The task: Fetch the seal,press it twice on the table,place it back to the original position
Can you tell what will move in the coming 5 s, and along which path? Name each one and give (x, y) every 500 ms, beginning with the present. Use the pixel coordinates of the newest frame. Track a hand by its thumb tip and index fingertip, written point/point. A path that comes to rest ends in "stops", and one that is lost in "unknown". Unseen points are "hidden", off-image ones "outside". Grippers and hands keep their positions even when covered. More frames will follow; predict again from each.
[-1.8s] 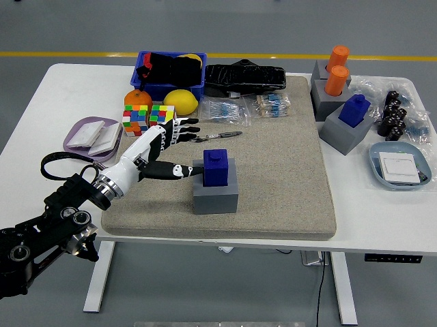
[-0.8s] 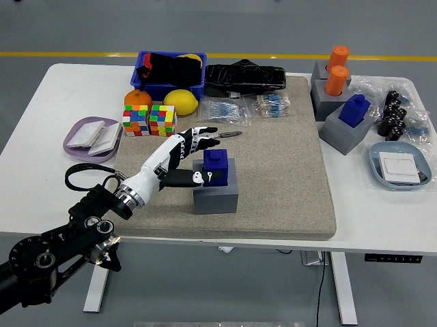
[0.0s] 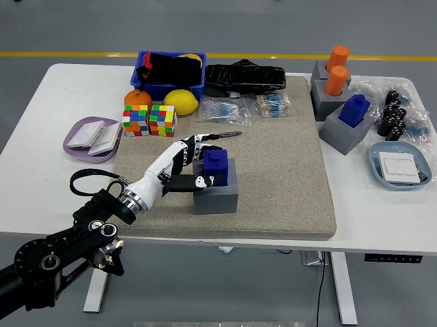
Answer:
blue square seal: (216, 170) (215, 168) (215, 161) (197, 141) (165, 127) (145, 138) (139, 152) (135, 161) (132, 167) (136, 145) (169, 130)
black and white robot hand: (223, 178)/(220, 137) (221, 172)/(220, 137) (220, 162)/(219, 130) (202, 142)/(198, 111) (170, 129)/(163, 98) (151, 138)/(142, 111) (145, 152)/(136, 127) (142, 161)/(134, 137) (138, 167)/(130, 145) (142, 146)/(132, 123) (173, 136)/(166, 105)

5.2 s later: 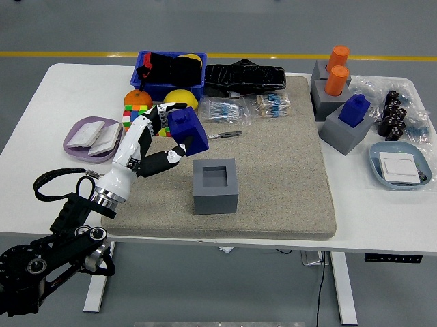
blue square seal: (188, 131) (206, 149) (211, 159) (213, 165) (216, 165) (216, 163) (214, 165) (214, 168) stops
black and white robot hand: (191, 138)/(186, 105) (210, 155)/(209, 123) (215, 164)/(214, 134) (217, 170)/(217, 141) (221, 171)/(222, 141) (220, 170)/(223, 139) (218, 171)/(221, 141) (218, 174)/(221, 144) (217, 178)/(219, 144) (218, 185)/(213, 127) (170, 144)/(151, 90)

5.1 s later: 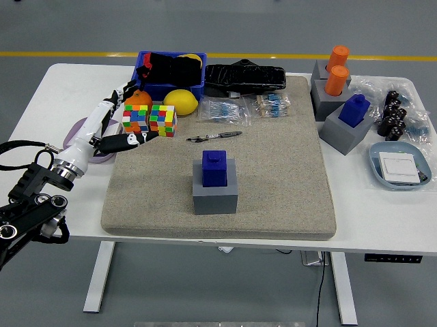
black and white robot hand: (158, 134)/(135, 82) (104, 119)/(74, 73) (88, 114)/(54, 69) (86, 111)/(53, 66) (87, 111)/(54, 67) (86, 110)/(54, 67) (87, 109)/(56, 67) (88, 110)/(57, 69) (90, 110)/(60, 68) (91, 108)/(62, 67) (90, 106)/(61, 65)

